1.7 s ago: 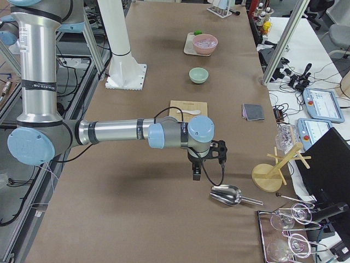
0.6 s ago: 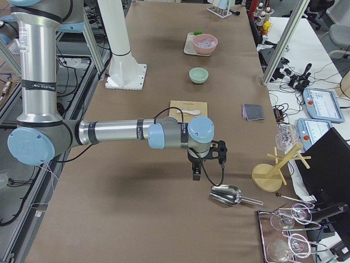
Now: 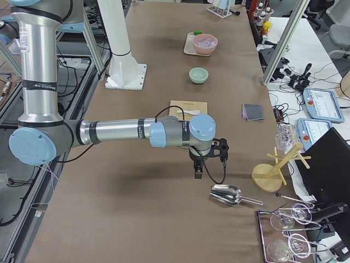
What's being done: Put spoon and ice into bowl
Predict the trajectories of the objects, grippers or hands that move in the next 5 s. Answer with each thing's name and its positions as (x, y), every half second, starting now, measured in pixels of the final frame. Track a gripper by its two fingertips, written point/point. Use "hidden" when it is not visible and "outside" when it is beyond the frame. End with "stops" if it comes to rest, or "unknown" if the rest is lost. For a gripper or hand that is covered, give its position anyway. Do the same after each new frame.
robot's left gripper: outside outside outside outside outside outside outside outside (204, 3)/(201, 6) (211, 13)/(207, 15) (212, 18)/(209, 22)
robot's right gripper: (197, 154)/(198, 173) (198, 153)/(198, 173) (198, 153)/(198, 172) (198, 153)/(199, 172) (198, 152)/(199, 171) (198, 152)/(198, 171) (198, 152)/(198, 171) (198, 152)/(198, 171) (198, 152)/(199, 171) (201, 147)/(203, 166) (205, 142)/(209, 159)

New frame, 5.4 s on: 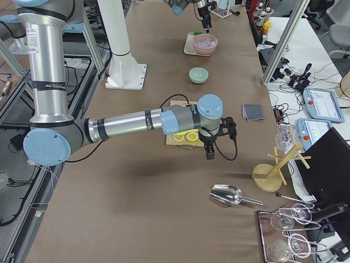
clear ice cube: (199, 44) (199, 44) (199, 44) (199, 44) (199, 44) (199, 44) (199, 44) (201, 42) (204, 38) (206, 35) (208, 38)
robot's left gripper: (209, 28)/(206, 33) (202, 37)/(199, 43) (199, 40)/(196, 45) (198, 43)/(197, 46) (199, 42)/(197, 45) (199, 42)/(197, 45) (199, 42)/(197, 45) (198, 43)/(197, 45) (199, 41)/(198, 42) (203, 33)/(202, 34) (207, 35)/(207, 36)
robot's right gripper: (205, 139)/(209, 156) (205, 132)/(208, 149) (207, 121)/(209, 137) (207, 117)/(209, 133) (208, 116)/(210, 131) (208, 114)/(210, 129) (208, 114)/(210, 129) (208, 115)/(210, 129) (209, 111)/(211, 126) (208, 109)/(210, 123) (201, 105)/(201, 117)

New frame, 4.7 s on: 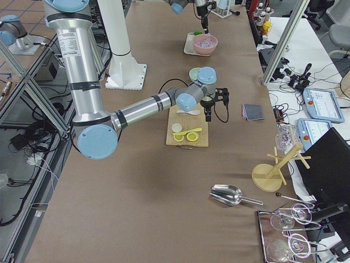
white spoon: (190, 112) (190, 112) (190, 112) (190, 112) (189, 111) (189, 109) (191, 104) (194, 95) (198, 85) (200, 77) (198, 73)
clear ice cube: (207, 34) (208, 40) (208, 47) (208, 53) (205, 58) (202, 62) (201, 68) hidden hidden hidden hidden
robot's left gripper: (205, 33)/(205, 34) (207, 40)/(206, 41) (207, 49)/(206, 50) (207, 50)/(207, 51) (205, 55)/(205, 56) (201, 60)/(201, 61) (199, 67)/(199, 68) (200, 63)/(199, 67) (203, 43)/(200, 48) (211, 19)/(207, 24) (215, 4)/(210, 9)
robot's right gripper: (207, 107)/(208, 121) (197, 104)/(197, 117) (189, 105)/(189, 116) (186, 108)/(185, 116) (185, 111)/(185, 114) (185, 110)/(185, 112) (187, 102)/(187, 104) (192, 92)/(192, 94) (197, 81)/(196, 83) (197, 76)/(197, 78) (194, 72)/(194, 73)

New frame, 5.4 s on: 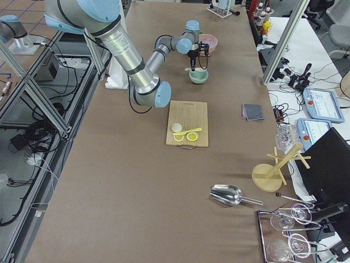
robot's left gripper: (215, 3)/(210, 9) (215, 4)/(211, 9) (215, 4)/(211, 10) (215, 7)/(211, 12) (211, 9)/(207, 14) (208, 5)/(204, 11) outside/(202, 5) outside stops
robot's right gripper: (193, 70)/(193, 71) (193, 68)/(193, 72) (195, 62)/(195, 70) (201, 75)/(204, 84) (209, 96)/(214, 105) (216, 124)/(223, 137) (205, 153)/(211, 171) (193, 162)/(196, 182) (191, 165)/(191, 185) (189, 168)/(190, 188) (188, 169)/(189, 188)

